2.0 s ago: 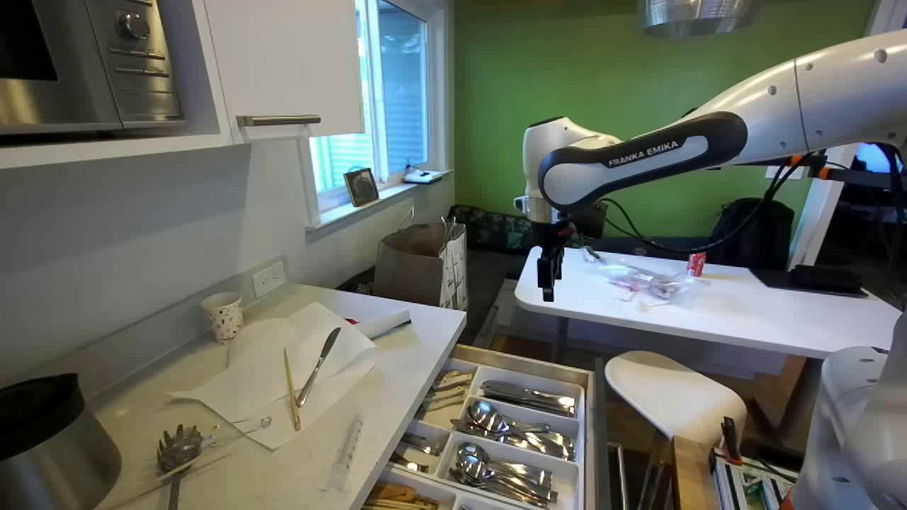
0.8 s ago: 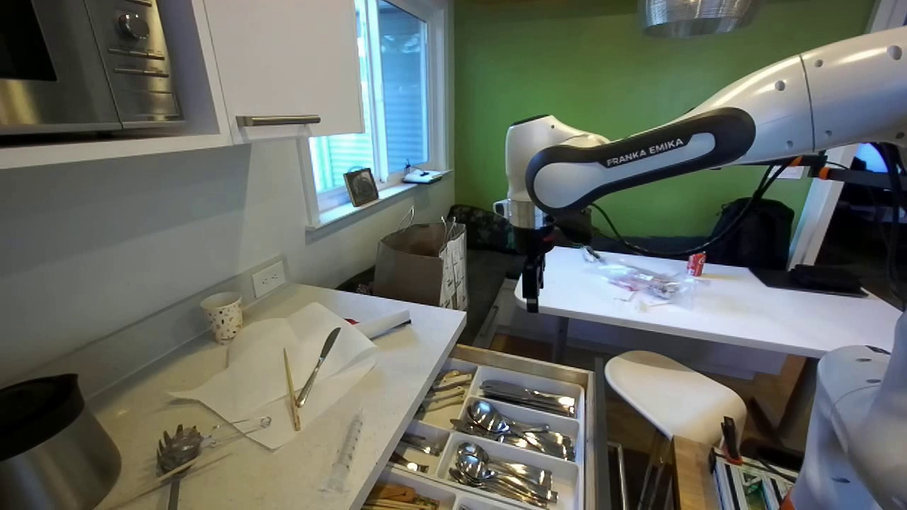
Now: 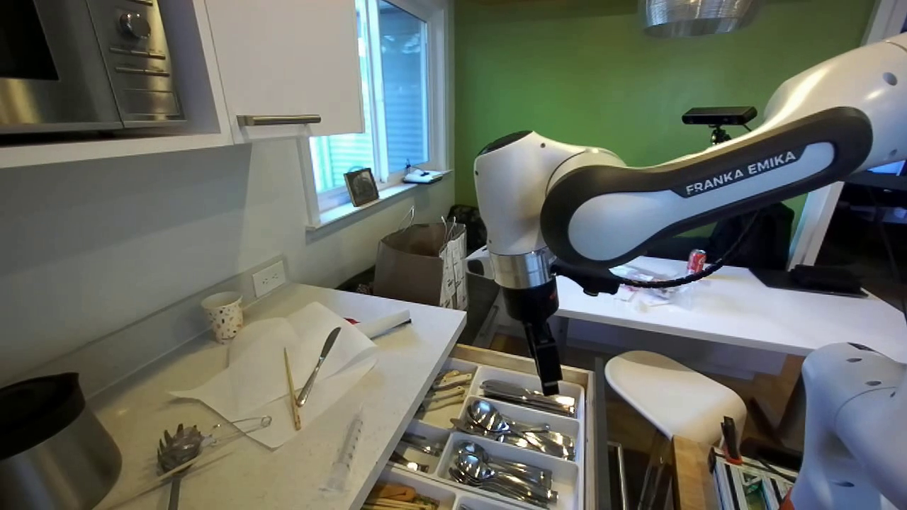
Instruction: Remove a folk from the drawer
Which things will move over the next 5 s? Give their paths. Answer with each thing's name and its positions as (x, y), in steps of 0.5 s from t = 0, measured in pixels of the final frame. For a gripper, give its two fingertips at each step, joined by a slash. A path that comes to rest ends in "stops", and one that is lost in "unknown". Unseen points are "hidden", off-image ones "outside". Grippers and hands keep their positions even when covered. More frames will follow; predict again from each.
gripper: (536, 352)/(550, 390) (538, 353)/(553, 391) (541, 382)/(554, 421) (554, 437)/(567, 482) (553, 446)/(564, 492) (539, 462)/(542, 509) (516, 491)/outside outside outside stops

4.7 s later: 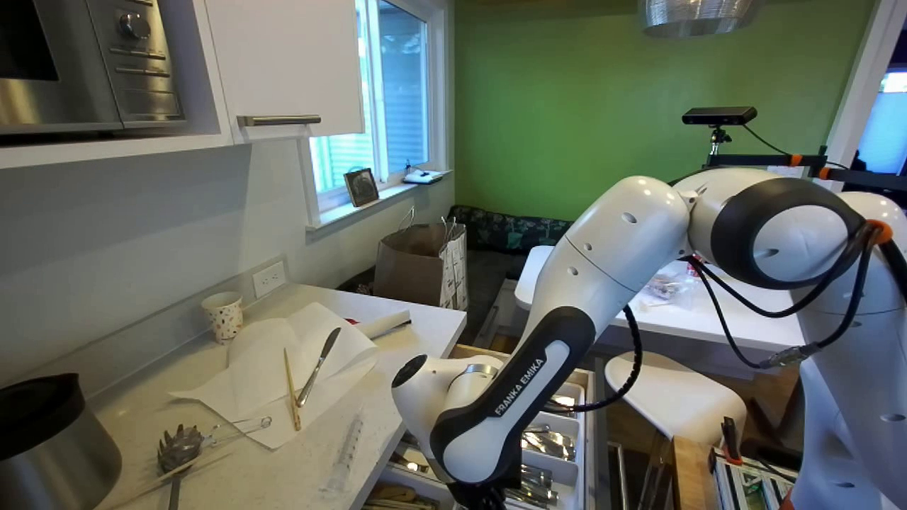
silver fork: hidden hidden hidden hidden hidden hidden (528, 464) (513, 450) (466, 417) (419, 391) (388, 395)
gripper: outside outside outside outside outside (513, 495)/(513, 499) (523, 457)/(524, 461) (510, 449)/(511, 453) (471, 408)/(471, 411) (414, 384)/(412, 386) (389, 388)/(386, 389)

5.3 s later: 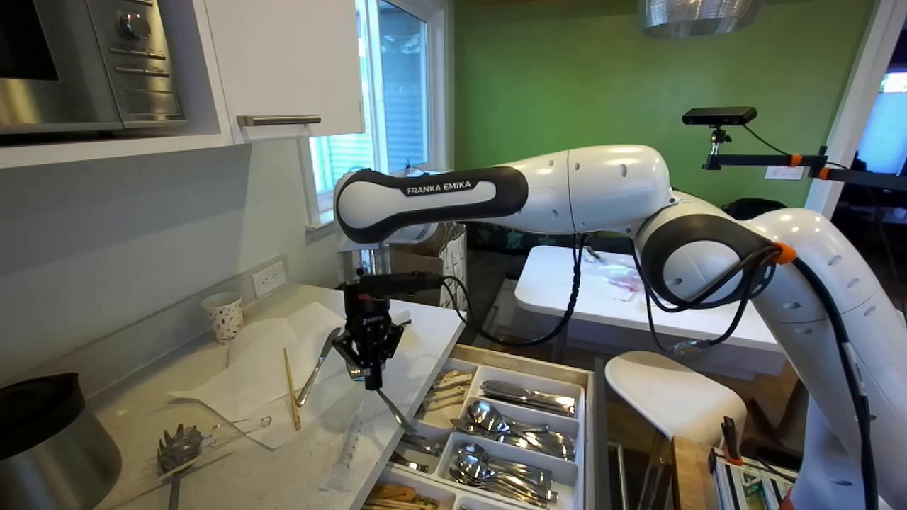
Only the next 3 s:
silver fork: (380, 394) (329, 394) (305, 385) (302, 379) stops
gripper: (377, 387)/(374, 388) (331, 383)/(327, 383) (313, 368)/(309, 367) (316, 362)/(313, 360) (319, 361)/(306, 353) (347, 365)/(306, 357) (374, 365)/(327, 371)

